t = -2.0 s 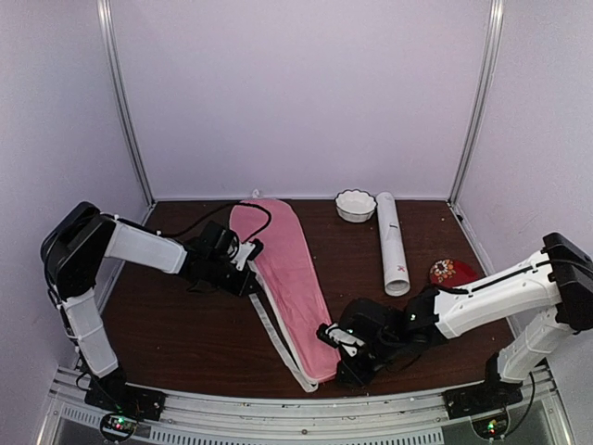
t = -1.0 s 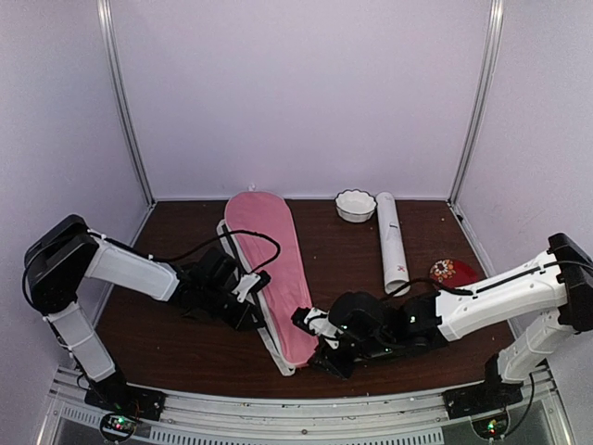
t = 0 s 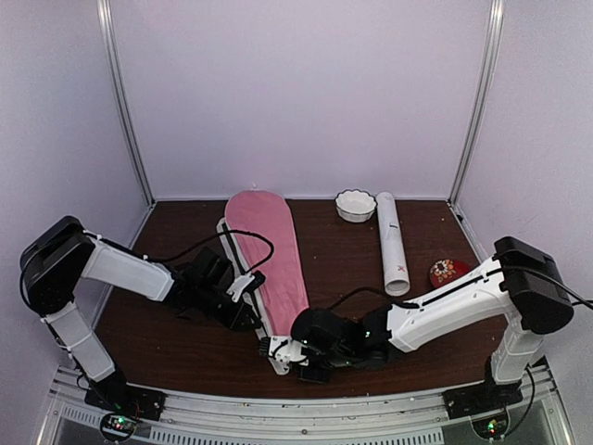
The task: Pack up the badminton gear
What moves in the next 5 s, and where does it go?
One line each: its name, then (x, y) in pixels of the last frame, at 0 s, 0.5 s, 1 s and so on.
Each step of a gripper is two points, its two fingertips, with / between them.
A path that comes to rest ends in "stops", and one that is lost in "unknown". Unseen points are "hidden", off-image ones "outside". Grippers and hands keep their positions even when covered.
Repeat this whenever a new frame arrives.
robot's left gripper: (260, 326)/(260, 326) (256, 349)/(256, 349) (252, 356)/(252, 356) (248, 362)/(248, 362) (249, 376)/(249, 376) (254, 353)/(262, 355) (212, 297)/(228, 291) (218, 272)/(230, 266) (218, 263)/(228, 259) (219, 274)/(231, 272) (223, 268)/(235, 267)
robot's right gripper: (289, 364)/(290, 355) (277, 361)/(279, 353) (289, 366)/(291, 349) (274, 365)/(275, 357) (271, 362)/(271, 358) (289, 361)/(289, 359) (319, 368)/(326, 350) (322, 353)/(332, 335) (324, 340)/(336, 324) (332, 330)/(344, 316) (332, 333)/(343, 318)

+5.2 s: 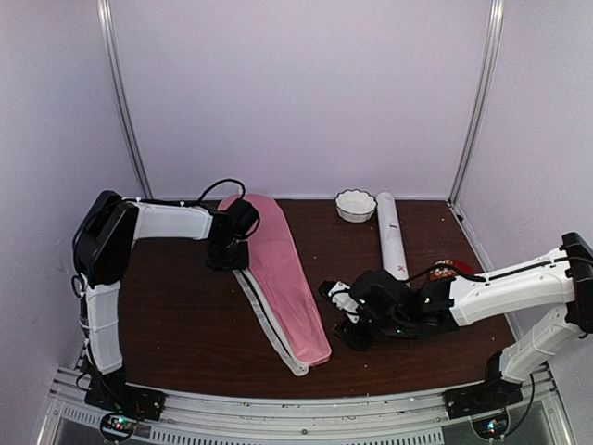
pink racket bag: (275, 274) (274, 274) (272, 272) (246, 274) (233, 278) (246, 281) (246, 281) (246, 281) (264, 285) (270, 286) (273, 286)
white shuttlecock tube: (392, 244) (392, 244) (392, 244) (392, 244) (392, 244) (392, 244) (392, 244) (392, 244) (390, 245) (391, 263) (368, 282)
robot's left gripper: (226, 268)/(238, 267) (230, 269)/(234, 268) (210, 262)/(210, 262) (195, 187)/(195, 187) (270, 231)/(270, 231) (243, 231)/(260, 229) (207, 286)/(226, 285) (205, 294)/(223, 293) (230, 300)/(245, 296) (238, 303)/(254, 298) (241, 301)/(256, 295)
robot's right gripper: (332, 333)/(343, 318) (332, 332)/(344, 318) (334, 333)/(345, 320) (333, 329)/(344, 316) (338, 326)/(350, 313) (364, 267)/(384, 262) (377, 229)/(400, 232) (383, 226)/(404, 230) (382, 232)/(398, 236) (386, 248)/(400, 253) (373, 282)/(386, 285)

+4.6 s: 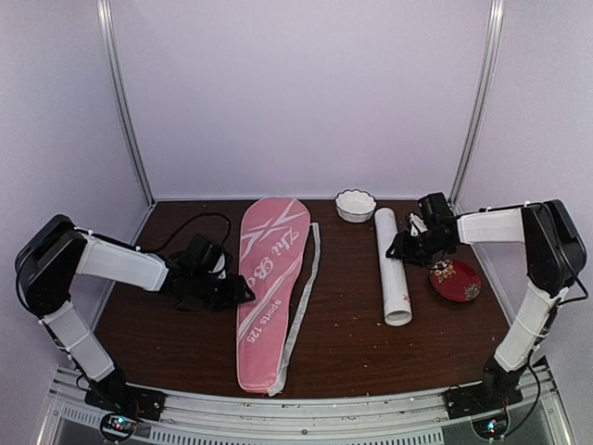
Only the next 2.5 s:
white shuttlecock tube: (392, 267) (362, 286) (338, 298) (331, 297) stops
robot's left gripper: (237, 303)/(254, 297) (242, 301)/(258, 294) (251, 302)/(267, 295) (241, 292)/(266, 283) (203, 257)/(229, 249) (151, 245)/(182, 238)
robot's right gripper: (387, 255)/(401, 260) (364, 286)/(378, 290) (329, 283)/(342, 288) (322, 286)/(349, 293) (341, 250)/(369, 254) (410, 220)/(440, 224)

